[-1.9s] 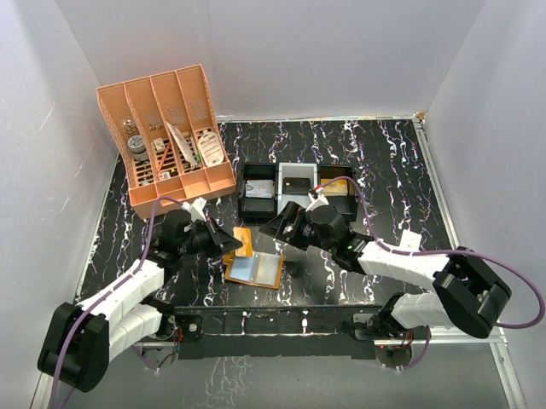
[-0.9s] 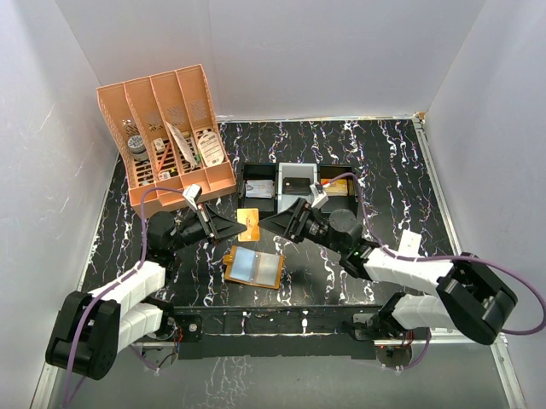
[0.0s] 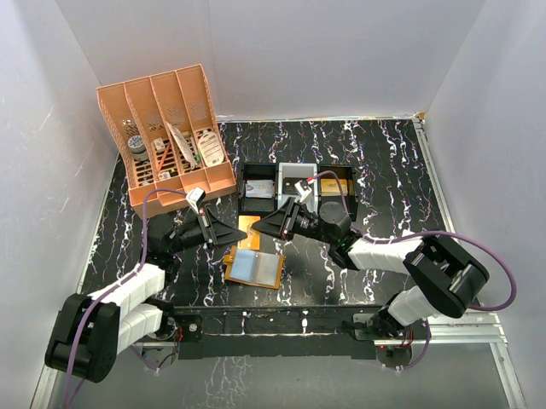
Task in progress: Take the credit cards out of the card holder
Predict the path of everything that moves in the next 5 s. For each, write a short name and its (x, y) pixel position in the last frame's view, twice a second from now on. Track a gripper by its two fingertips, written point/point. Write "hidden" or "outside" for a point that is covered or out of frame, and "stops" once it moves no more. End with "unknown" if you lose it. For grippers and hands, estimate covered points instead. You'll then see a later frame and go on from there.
gold credit card: (249, 233) (250, 234) (254, 231) (266, 217) (274, 208) hidden hidden (332, 189) hidden hidden hidden
robot's left gripper: (247, 234)/(247, 234) (248, 234)/(248, 232) (246, 235)/(246, 234) (245, 234)/(245, 233) (231, 235)/(243, 225) (209, 238)/(232, 231) stops
robot's right gripper: (252, 225)/(253, 226) (254, 225)/(254, 225) (253, 230)/(254, 232) (248, 234)/(248, 235) (293, 186)/(295, 187) (329, 189)/(331, 188) (339, 184)/(340, 182) (334, 177)/(335, 176) (332, 183)/(332, 181) (331, 185)/(331, 182) (330, 191)/(332, 184)

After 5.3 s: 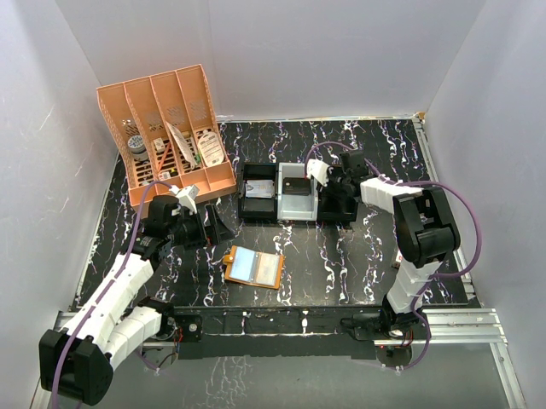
robot's left gripper: (211, 240)/(234, 235) (213, 242)/(236, 237) (210, 244)/(234, 238) (209, 244)/(233, 238) (209, 245)/(233, 238) (209, 245)/(232, 238) (209, 245)/(232, 238) (207, 244)/(232, 237) (212, 242)/(234, 236) (223, 252)/(239, 247) (237, 260)/(246, 258)
robot's right gripper: (331, 192)/(334, 184) (325, 188)/(335, 173) (322, 169)/(350, 169) (331, 186)/(337, 188) (326, 191)/(330, 192) (325, 196)/(329, 197) (327, 193)/(332, 194) (328, 174)/(339, 176) (303, 183)/(317, 188) (274, 240)/(283, 245) (268, 250)/(276, 255)

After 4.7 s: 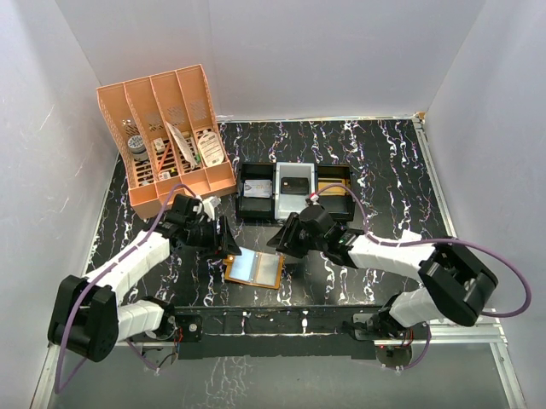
robot's left gripper: (227, 256)/(240, 252) (237, 264)/(247, 262) (235, 269)/(243, 267) (235, 269)/(242, 267) (235, 269)/(242, 267) (235, 269)/(242, 267) (235, 269)/(242, 267) (236, 269)/(242, 268) (234, 269)/(244, 266) (225, 266)/(239, 263) (229, 270)/(238, 268)
robot's right gripper: (268, 243)/(276, 248) (269, 254)/(276, 258) (269, 258)/(274, 262) (268, 260)/(275, 264) (270, 262)/(278, 266) (270, 263)/(277, 267) (271, 262)/(276, 264) (272, 261)/(279, 264) (266, 261)/(273, 264) stops

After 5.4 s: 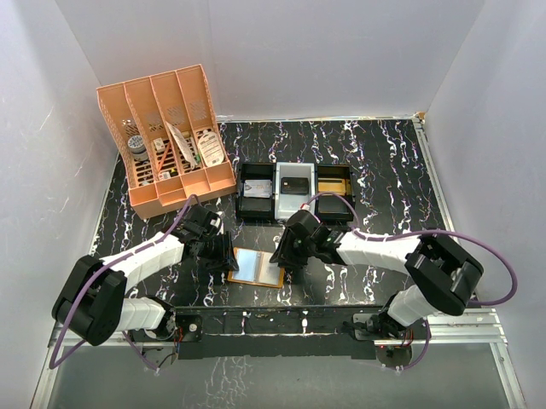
robot's right gripper: (271, 261)/(279, 264) (269, 263)/(276, 267) (263, 262)/(270, 265) (249, 258)/(256, 261) (254, 252)/(264, 256) (271, 263)/(281, 267) (271, 265)/(277, 267) (272, 263)/(279, 265) (274, 265)/(282, 268) (271, 266)/(278, 268) (272, 264)/(276, 265)

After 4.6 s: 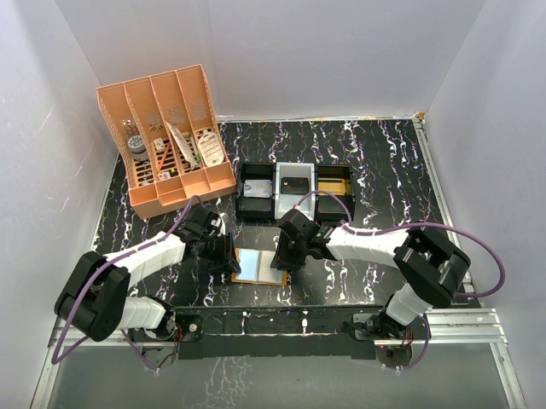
robot's left gripper: (233, 272)/(240, 270) (234, 272)/(241, 270) (234, 272)/(241, 270) (233, 271)/(241, 270) (232, 269)/(240, 267) (229, 256)/(239, 253) (245, 261)/(252, 260) (238, 266)/(243, 265) stops
robot's right gripper: (271, 265)/(278, 268) (272, 264)/(276, 265) (261, 257)/(265, 258) (251, 260)/(256, 262) (253, 260)/(259, 263) (256, 258)/(263, 261) (261, 253)/(267, 257) (259, 256)/(265, 259) (257, 258)/(264, 261) (256, 261)/(262, 264) (254, 260)/(259, 264)

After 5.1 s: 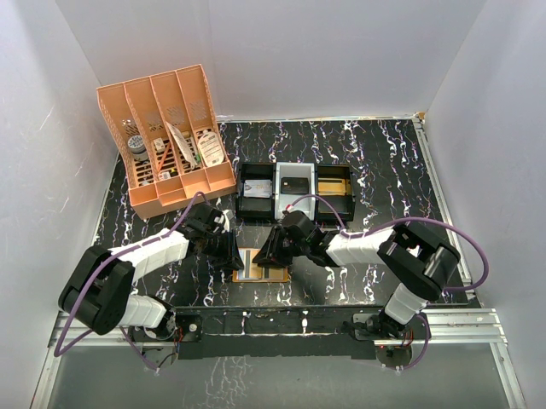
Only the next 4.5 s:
robot's left gripper: (238, 268)/(243, 267) (238, 268)/(243, 267) (239, 269)/(244, 268) (239, 269)/(243, 268) (238, 269)/(242, 268) (235, 269)/(240, 268) (241, 258)/(248, 257) (249, 266)/(250, 266) stops
robot's right gripper: (254, 260)/(258, 263) (256, 261)/(258, 263) (255, 258)/(261, 261) (257, 259)/(258, 260) (264, 259)/(265, 260) (265, 260)/(267, 261) (266, 260)/(267, 260) (265, 258)/(267, 259) (258, 257)/(262, 260) (259, 261)/(261, 262)

